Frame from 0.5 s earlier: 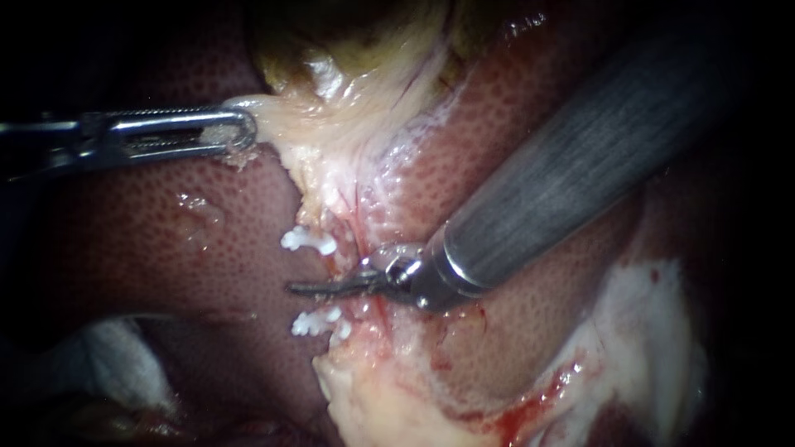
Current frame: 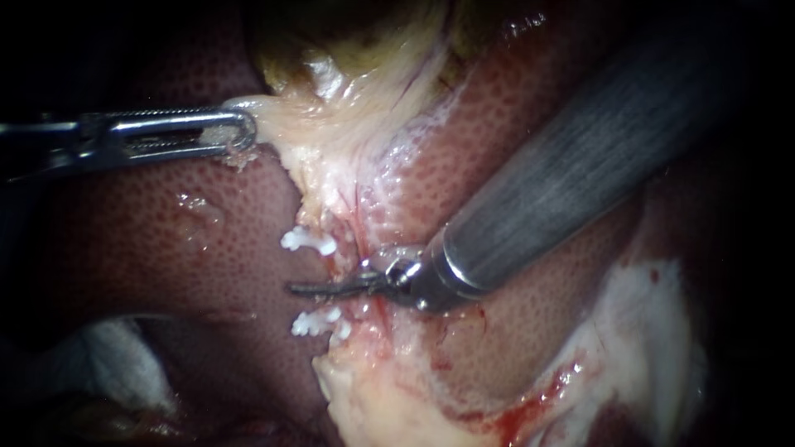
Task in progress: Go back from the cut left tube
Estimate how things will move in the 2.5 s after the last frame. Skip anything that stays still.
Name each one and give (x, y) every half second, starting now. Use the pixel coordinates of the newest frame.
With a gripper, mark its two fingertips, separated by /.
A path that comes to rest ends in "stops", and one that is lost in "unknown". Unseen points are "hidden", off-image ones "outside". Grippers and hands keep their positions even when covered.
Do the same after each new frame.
green gallbladder with pale neck: (354, 77) (355, 77) (355, 77) (361, 76) (369, 75) (376, 75)
left gripper: (256, 129)/(246, 114) (256, 129)/(247, 114) (257, 128)/(247, 114) (282, 136)/(272, 121) (312, 147)/(303, 129) (343, 157)/(334, 137)
right gripper: (289, 286)/(288, 291) (330, 288)/(333, 314) (371, 290)/(379, 337) (412, 272)/(421, 325) (454, 250)/(462, 305) (496, 227)/(504, 285)

